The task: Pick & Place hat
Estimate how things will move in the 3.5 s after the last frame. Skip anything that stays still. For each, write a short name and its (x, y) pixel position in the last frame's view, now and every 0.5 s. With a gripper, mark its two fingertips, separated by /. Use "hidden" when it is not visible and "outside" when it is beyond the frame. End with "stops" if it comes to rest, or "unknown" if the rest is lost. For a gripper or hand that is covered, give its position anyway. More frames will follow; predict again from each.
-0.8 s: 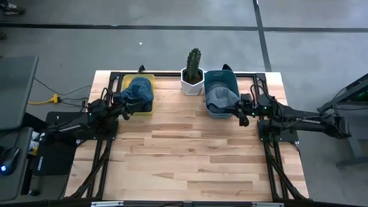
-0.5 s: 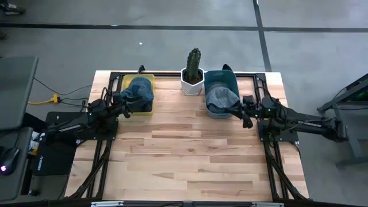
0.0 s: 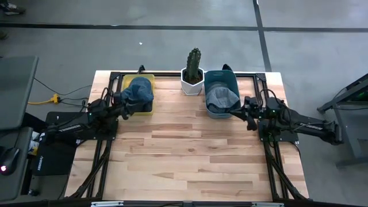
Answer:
robot's left gripper: (144, 101)/(144, 104) (145, 103)/(145, 106) (145, 103)/(146, 106) (143, 108)/(141, 117) (142, 103)/(141, 112) (142, 104)/(142, 113) (144, 106)/(144, 114) (146, 108)/(145, 116)

